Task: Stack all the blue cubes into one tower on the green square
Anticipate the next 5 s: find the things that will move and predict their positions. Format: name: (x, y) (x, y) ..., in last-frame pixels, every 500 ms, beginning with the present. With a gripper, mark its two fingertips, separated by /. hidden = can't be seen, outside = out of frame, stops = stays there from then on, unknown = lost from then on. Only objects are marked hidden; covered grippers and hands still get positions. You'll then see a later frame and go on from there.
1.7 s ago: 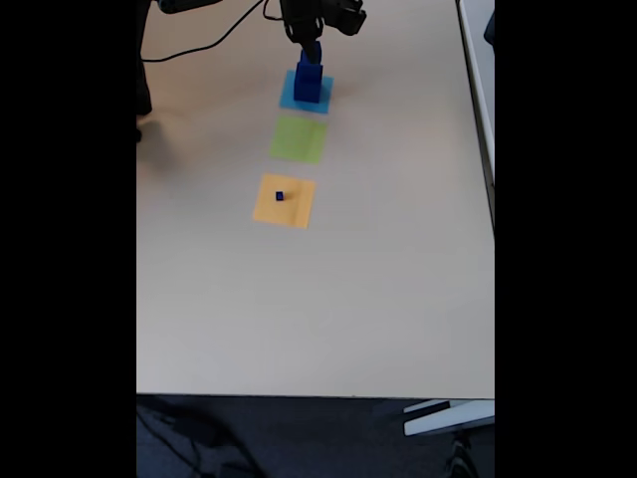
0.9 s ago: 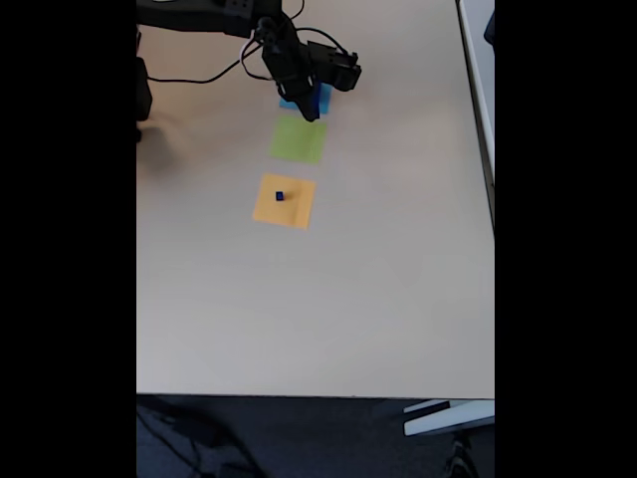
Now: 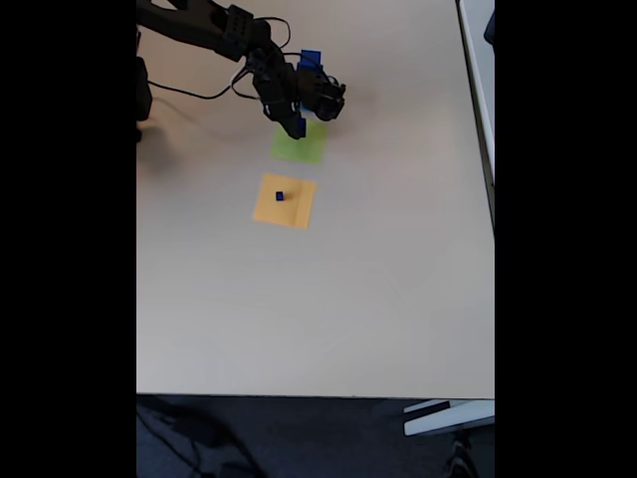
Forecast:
gripper: (302, 127)/(301, 134) (302, 130)/(300, 137) (300, 128)/(298, 135) (298, 131)/(296, 141) (298, 132)/(295, 149) (305, 125)/(303, 149) (342, 85)/(348, 110) (357, 64)/(366, 88) (363, 44)/(373, 68) (361, 43)/(371, 67) (358, 78)/(363, 101)

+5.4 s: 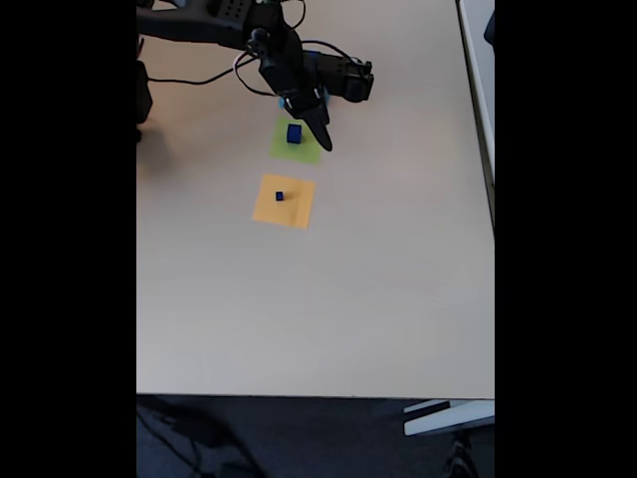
gripper: (331, 127)/(332, 150) (305, 154)/(307, 178) (293, 169)/(294, 192) (287, 179)/(286, 201) (282, 186)/(279, 208) (282, 190)/(281, 212) (285, 191)/(284, 211) (283, 190)/(282, 209) (282, 191)/(281, 208) (282, 191)/(281, 200) (281, 190)/(281, 193)

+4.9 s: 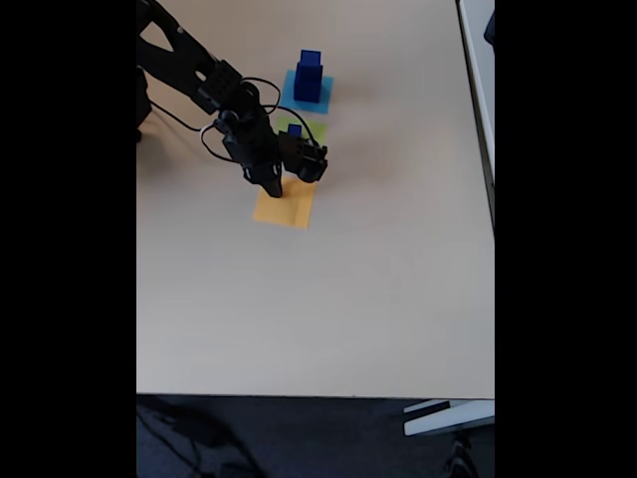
gripper: (282, 190)/(281, 193) (283, 181)/(283, 183) (297, 108)/(297, 111) (303, 72)/(302, 75) (306, 85)/(305, 88) (310, 95)/(309, 97) (299, 113)/(299, 115) (299, 123)/(299, 125) stops

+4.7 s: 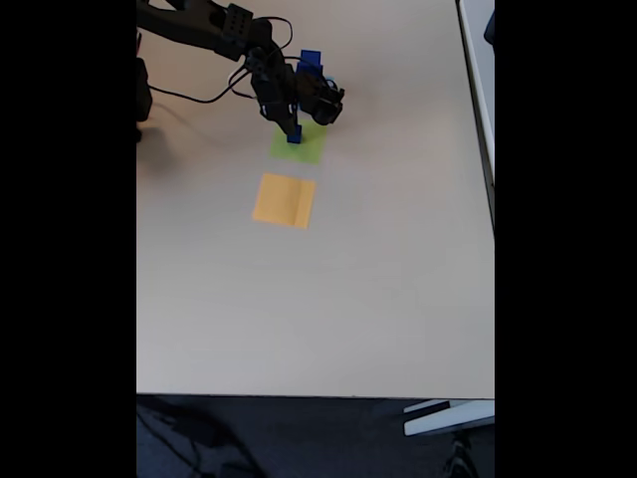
gripper: (298, 128)/(297, 131) (297, 126)/(297, 129) (298, 126)/(298, 129) (299, 128)/(299, 133) (307, 117)/(307, 132) (338, 70)/(339, 94) (350, 33)/(349, 68) (337, 24)/(328, 73) (325, 38)/(319, 79) (319, 53)/(316, 91) (318, 54)/(316, 81)

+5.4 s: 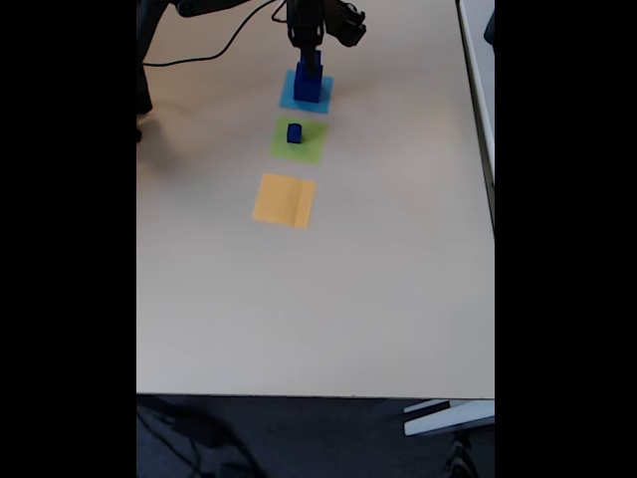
medium blue cube: (311, 64) (317, 62) (327, 65) (331, 79) (307, 132) (290, 163) (286, 177) (279, 186) (279, 189) stops
gripper: (317, 55)/(316, 74) (317, 57)/(316, 70) (323, 46)/(326, 59) (337, 71)/(343, 83) (306, 132)/(305, 146) (297, 158)/(296, 172) (298, 173)/(296, 187) (286, 179)/(283, 193) (288, 181)/(285, 195) stops

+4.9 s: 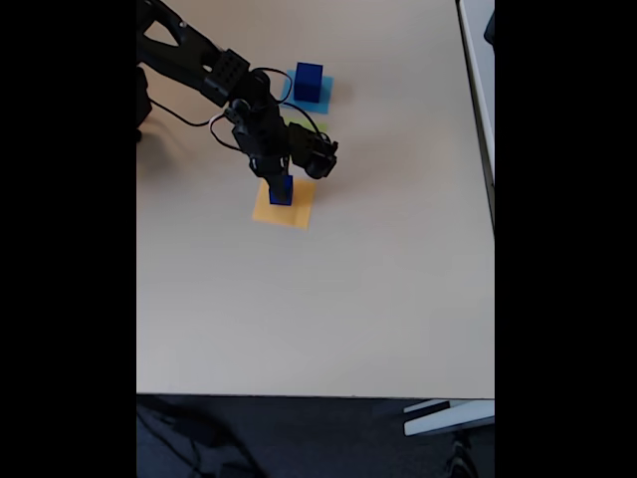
gripper: (289, 182)/(286, 197) (290, 184)/(288, 198) (291, 184)/(289, 200) (292, 185)/(289, 203) (296, 179)/(295, 206) (315, 152)/(319, 188) (317, 104)/(313, 143) (315, 90)/(308, 124) (318, 98)/(313, 129) (309, 111)/(304, 137) (306, 114)/(302, 136)

